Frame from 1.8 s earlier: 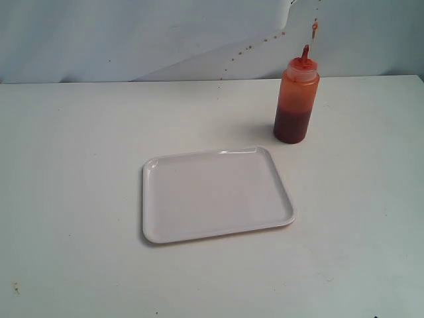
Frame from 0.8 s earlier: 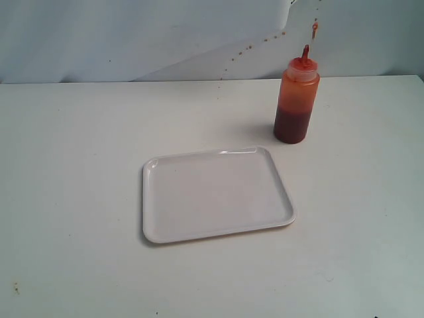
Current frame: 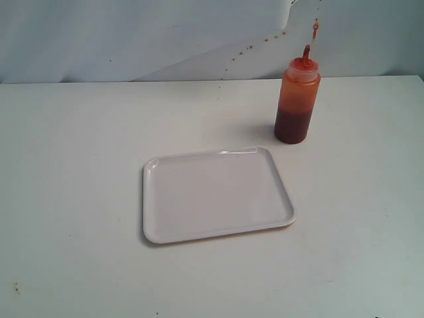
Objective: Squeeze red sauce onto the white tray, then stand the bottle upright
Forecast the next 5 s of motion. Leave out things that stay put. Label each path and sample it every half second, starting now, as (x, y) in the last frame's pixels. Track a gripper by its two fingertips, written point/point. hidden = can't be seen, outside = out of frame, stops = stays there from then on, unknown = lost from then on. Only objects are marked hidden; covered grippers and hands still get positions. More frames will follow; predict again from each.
red sauce squeeze bottle: (296, 100) (296, 100) (296, 100) (296, 100) (296, 100) (296, 100) (297, 100) (291, 99) (275, 79) (256, 40) (228, 40)
robot's right gripper: outside (422, 16)/(422, 16) (328, 98)/(338, 93) (308, 144)/(354, 119) (295, 138)/(337, 119) (269, 128)/(307, 110) (265, 126)/(303, 111) (272, 125)/(298, 115) (251, 104)/(273, 85) (247, 91)/(262, 60) (216, 77)/(236, 39)

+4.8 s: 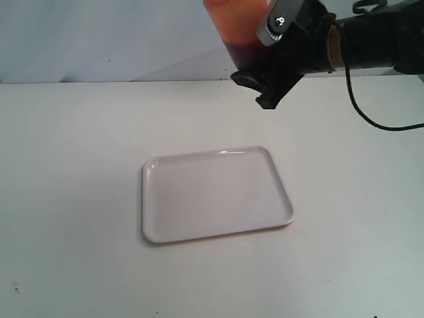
red sauce squeeze bottle: (240, 25) (208, 62) (228, 77) (248, 93) (259, 102) (263, 107) (262, 109) (257, 114) (261, 113) (254, 112) (252, 119)
robot's left gripper: outside outside outside outside outside outside outside outside outside (137, 74)/(141, 79) (149, 75)/(162, 89)
robot's right gripper: (235, 77)/(254, 42) (219, 109)/(238, 72) (270, 121)/(281, 77) (309, 98)/(302, 51) (322, 93)/(302, 51) (323, 92)/(301, 51) (323, 92)/(302, 51) (315, 96)/(289, 58) (316, 84)/(286, 50) (308, 79)/(274, 47) (302, 85)/(267, 56)

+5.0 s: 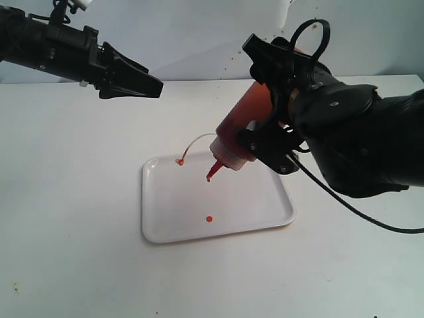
red sauce squeeze bottle: (252, 119) (260, 117) (259, 118) (254, 123) (253, 122) (252, 119) stops
robot's left gripper: (149, 75)/(162, 89) (211, 95)/(221, 129) (217, 94)/(224, 140) (231, 105)/(235, 149) (252, 104)/(261, 152) (250, 114)/(262, 159) (254, 113)/(268, 155) (259, 119)/(268, 148) (259, 120)/(267, 150) (259, 120)/(267, 150) (259, 119)/(266, 166)
robot's right gripper: (302, 85)/(267, 56) (312, 87)/(277, 59) (310, 87)/(275, 60) (303, 91)/(267, 65) (301, 87)/(264, 61) stops

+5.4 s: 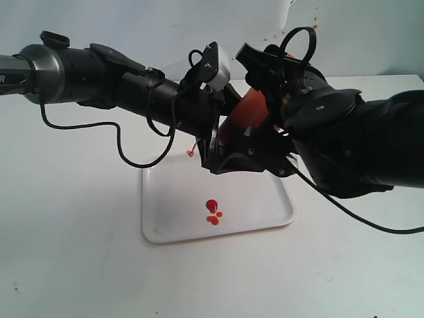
red sauce squeeze bottle: (249, 117) (249, 118) (249, 118) (248, 118) (245, 118) (238, 115) (235, 112) stops
robot's left gripper: (260, 118)/(267, 165) (259, 121)/(268, 148) (259, 122)/(268, 149) (252, 129)/(260, 173) (251, 128)/(259, 172) (234, 111)/(235, 164) (223, 91)/(224, 148) (214, 78)/(222, 134) (210, 60)/(222, 118) (209, 59)/(223, 116) (207, 57)/(225, 111)
robot's right gripper: (300, 88)/(264, 61) (300, 89)/(264, 62) (300, 89)/(264, 62) (299, 90)/(263, 63) (299, 90)/(264, 62) (295, 92)/(267, 57) (290, 94)/(268, 56) (290, 94)/(268, 56) (287, 96)/(264, 58) stops

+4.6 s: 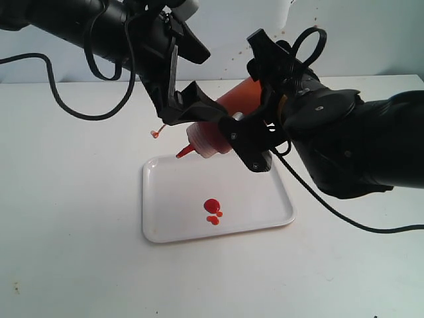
red sauce squeeze bottle: (233, 114) (233, 114) (233, 114) (233, 114) (232, 112) (231, 109) (230, 107) (230, 106) (228, 101) (227, 95) (218, 92)
robot's left gripper: (209, 60)/(224, 115) (206, 52)/(225, 107) (191, 36)/(209, 88) (186, 70)/(186, 70) (181, 35)/(181, 35) outside (55, 1)/(55, 1) outside (41, 43)/(41, 43) stops
robot's right gripper: (287, 96)/(264, 58) (287, 96)/(264, 58) (287, 96)/(264, 58) (287, 96)/(264, 58) (286, 97)/(265, 58) (285, 97)/(266, 57) (284, 98)/(267, 56) (283, 98)/(268, 56) (281, 99)/(270, 55) (274, 104)/(272, 58) (261, 118)/(273, 73)

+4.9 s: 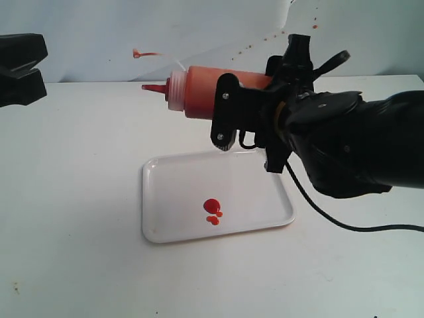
red sauce squeeze bottle: (223, 94) (199, 85) (172, 93) (151, 89) (166, 40) (228, 62) (238, 85) (226, 94) (215, 104) (214, 106) (221, 100)
robot's left gripper: (41, 43)/(41, 43) (41, 43)/(41, 43) (46, 51)/(46, 51) (71, 85)/(71, 85) (63, 68)/(63, 68) (60, 63)/(60, 63) (60, 63)/(60, 63) (58, 67)/(67, 68) (70, 83)/(138, 96) (142, 98)/(210, 155) (157, 106)/(224, 163)
robot's right gripper: (266, 116)/(273, 71) (230, 131)/(252, 91) (197, 141)/(225, 110) (152, 152)/(174, 112) (130, 109)/(159, 72) (192, 153)/(213, 117) (194, 157)/(216, 118) (168, 181)/(189, 134) (169, 177)/(191, 131) (173, 179)/(197, 136) (183, 152)/(211, 118)

